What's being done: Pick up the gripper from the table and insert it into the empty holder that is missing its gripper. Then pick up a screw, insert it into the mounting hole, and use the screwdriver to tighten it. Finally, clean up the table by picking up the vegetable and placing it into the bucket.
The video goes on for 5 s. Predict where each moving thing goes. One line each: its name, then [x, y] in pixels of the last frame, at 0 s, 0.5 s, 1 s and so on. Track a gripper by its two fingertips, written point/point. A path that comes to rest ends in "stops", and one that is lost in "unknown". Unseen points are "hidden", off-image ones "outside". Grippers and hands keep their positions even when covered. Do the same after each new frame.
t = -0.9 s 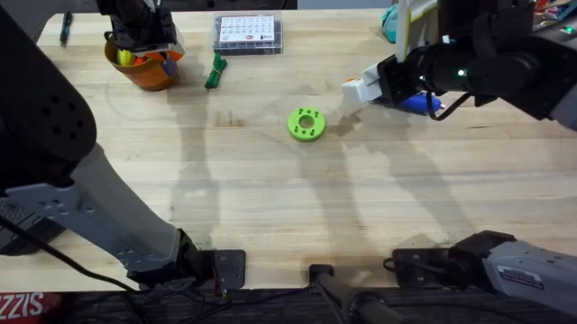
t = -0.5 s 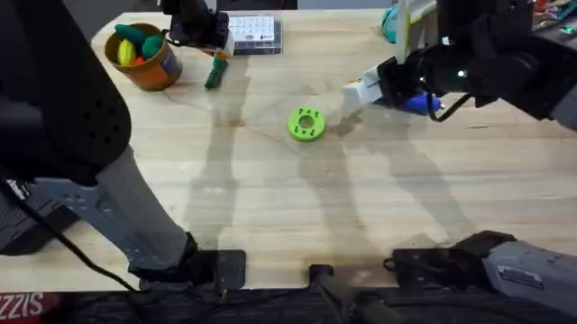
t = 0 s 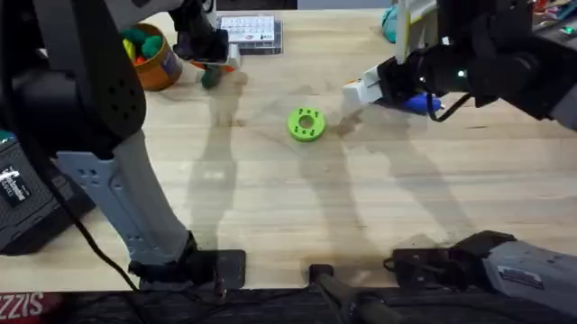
green cord bundle: [213, 71] [204, 70] [203, 71] [197, 68] [113, 43] [120, 48] [124, 51] [124, 52] [124, 52] [124, 52] hidden
robot's left gripper: [207, 68]/[226, 69] [200, 67]/[227, 68] [192, 73]/[219, 74] [200, 67]/[200, 67] [112, 32]/[112, 32] [108, 57]/[143, 33] [120, 35]/[173, 23] [144, 45]/[200, 46] stops
robot's right gripper: [353, 84]/[394, 63] [353, 85]/[394, 64] [354, 88]/[394, 67] [354, 88]/[394, 67] [354, 88]/[394, 67] [355, 91]/[395, 70] [363, 86]/[407, 65] [376, 93]/[423, 70] stops

